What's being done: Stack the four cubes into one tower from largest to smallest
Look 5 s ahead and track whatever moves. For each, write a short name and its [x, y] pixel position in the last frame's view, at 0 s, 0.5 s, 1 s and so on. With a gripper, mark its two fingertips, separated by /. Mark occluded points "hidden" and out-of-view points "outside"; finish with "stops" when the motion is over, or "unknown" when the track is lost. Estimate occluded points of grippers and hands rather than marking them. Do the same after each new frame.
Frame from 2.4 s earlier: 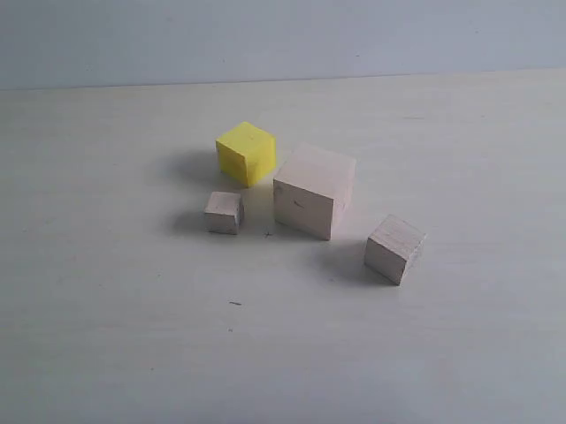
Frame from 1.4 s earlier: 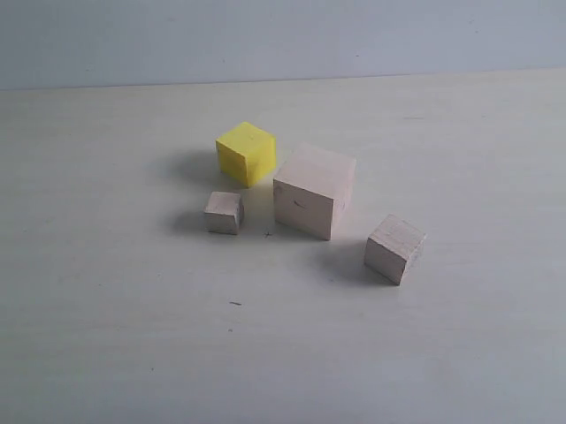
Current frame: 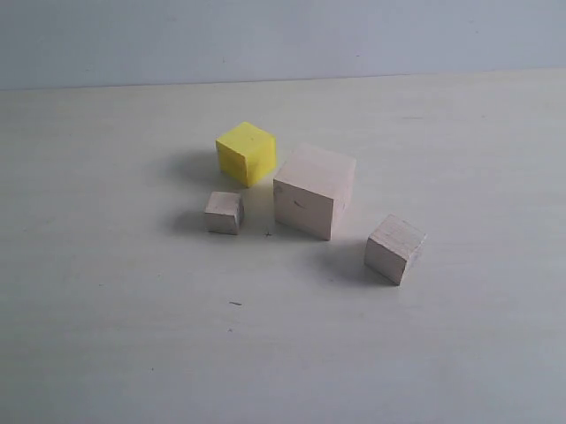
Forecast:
large wooden cube: [315, 190] [315, 190] [315, 190] [315, 190] [315, 190] [296, 208] [255, 231] [253, 231] [251, 231] [237, 230] [229, 230]
small wooden cube: [225, 213] [225, 213] [225, 213] [225, 213] [225, 213] [225, 213] [221, 212] [214, 213] [210, 213] [196, 213] [187, 214]
robot's right gripper: outside [510, 81]/[510, 81] [457, 122]/[457, 122] [397, 106]/[398, 106] [369, 127]/[369, 127] [314, 184]/[314, 184] [248, 186]/[248, 186] [269, 162]/[269, 162] [323, 177]/[324, 177] [286, 228]/[286, 228] [274, 203]/[274, 203]

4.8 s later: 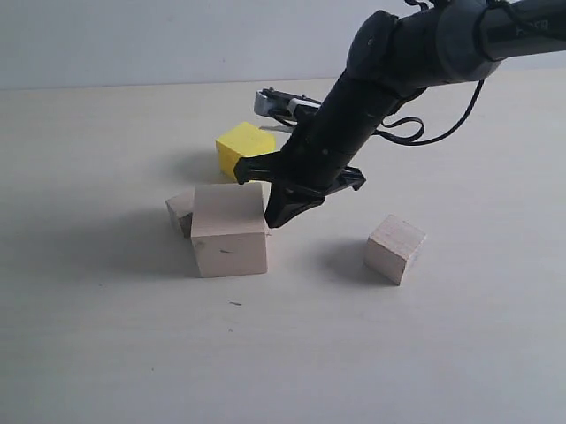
small wooden cube: [187, 214] [187, 214] [187, 214] [187, 214] [187, 214] [187, 214] [187, 214] [187, 214] [187, 214] [191, 200] [194, 185]
robot's left gripper: outside outside outside outside outside outside [27, 187]/[28, 187] [82, 218]/[83, 218] [177, 212]/[177, 212] [190, 242]/[191, 242] [198, 203]/[199, 203]
robot's right gripper: [272, 223]/[272, 223] [318, 198]/[318, 198] [332, 145]/[332, 145] [336, 151]/[336, 151] [339, 166]/[339, 166] [339, 166]/[339, 166] [340, 172]/[341, 172] [335, 169]/[335, 169] stops

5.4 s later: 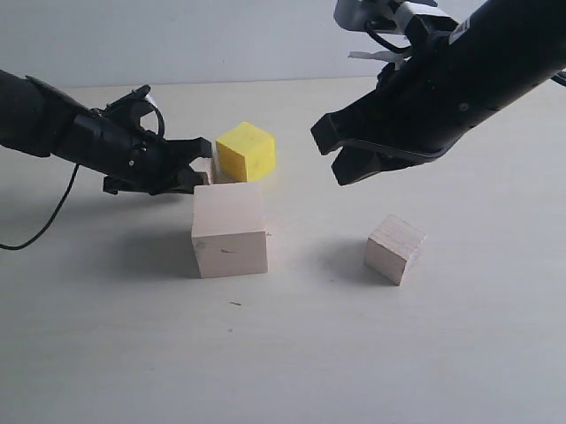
yellow cube: [246, 154] [246, 154] [246, 154] [246, 154] [246, 154] [246, 154] [246, 154] [246, 154] [246, 154] [246, 154] [227, 123]
small wooden cube: [197, 174] [198, 173] [199, 172] [179, 171] [164, 169] [154, 168] stops
robot's left gripper: [203, 188]/[204, 188] [227, 179]/[228, 179] [225, 171]/[225, 171] [206, 178]/[207, 178] [185, 160]/[185, 160] [192, 101]/[193, 101] [206, 71]/[248, 81] [215, 92]/[262, 112] [226, 109]/[271, 130] [237, 144]/[279, 168] [218, 109]/[248, 134]
robot's right gripper: [336, 178]/[336, 178] [336, 179]/[336, 179] [336, 179]/[336, 179] [336, 179]/[336, 179] [336, 179]/[336, 179] [336, 179]/[336, 179] [341, 197]/[341, 197] [344, 212]/[344, 212] stops

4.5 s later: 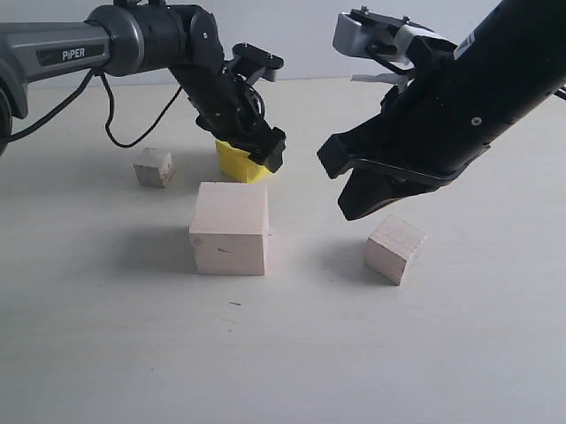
yellow cube: [246, 154] [227, 123] [219, 103] [209, 162] [217, 184] [225, 175] [226, 179] [227, 183] stops
robot's left gripper: [237, 144]/[279, 168] [218, 109]/[248, 134] [216, 99]/[224, 138] [228, 139]/[218, 185] [233, 172]/[220, 215] [243, 153]/[234, 195] [240, 166]/[232, 206] [240, 168]/[233, 208] [242, 169]/[236, 208] [242, 165]/[235, 213] [236, 124]/[231, 177]
robot's right gripper: [342, 213]/[343, 213] [343, 210]/[343, 210] [391, 168]/[391, 168] [392, 175]/[393, 175] [389, 178]/[389, 178] [390, 178]/[390, 178] [390, 178]/[390, 178] [390, 178]/[390, 178] [390, 178]/[390, 178] [390, 178]/[390, 178] [396, 172]/[397, 172]

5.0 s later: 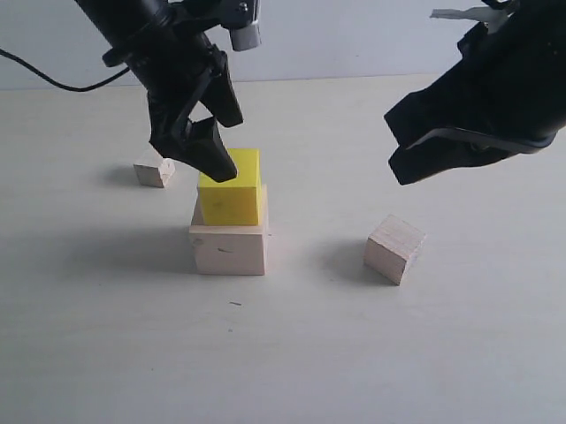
medium wooden cube: [394, 249] [394, 249] [394, 249] [391, 234] [382, 189] [373, 145] [328, 117] [261, 106] [250, 112] [238, 119] [228, 117]
robot's left gripper: [238, 127]/[232, 180] [195, 51]/[205, 89] outside/[166, 23] outside/[167, 35] [148, 0]/[170, 35] outside/[123, 20] [48, 65]/[65, 98] [35, 57]/[53, 91] [40, 60]/[60, 92] stops
robot's right gripper: [393, 176]/[394, 176] [439, 148]/[450, 141] [393, 245]/[445, 200] [384, 269]/[428, 223] [388, 272]/[415, 242] [385, 184]/[416, 152] [311, 134]/[344, 101] [267, 137]/[282, 94] [269, 163]/[277, 122] [246, 150]/[252, 108] [238, 150]/[245, 109]

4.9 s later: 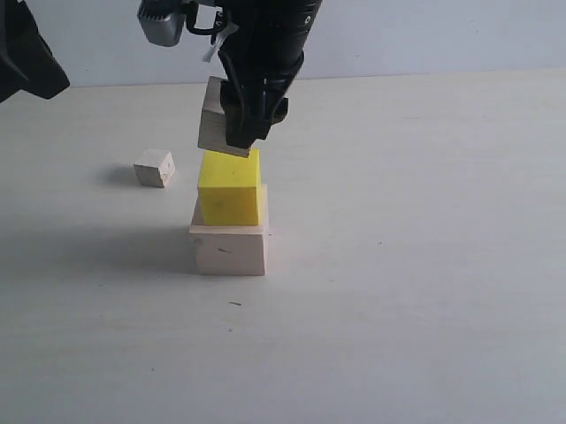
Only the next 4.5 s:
medium wooden cube: [228, 117] [228, 122] [228, 128] [229, 131] [232, 135] [232, 137] [230, 140] stops
robot's right gripper: [237, 147]/[245, 106] [237, 158]/[245, 119] [236, 158]/[246, 119] [237, 158]/[246, 119] [237, 163]/[247, 125] [241, 164]/[250, 125] [240, 165]/[250, 126] [237, 170]/[249, 122] [235, 157]/[248, 109] [269, 83]/[274, 74]

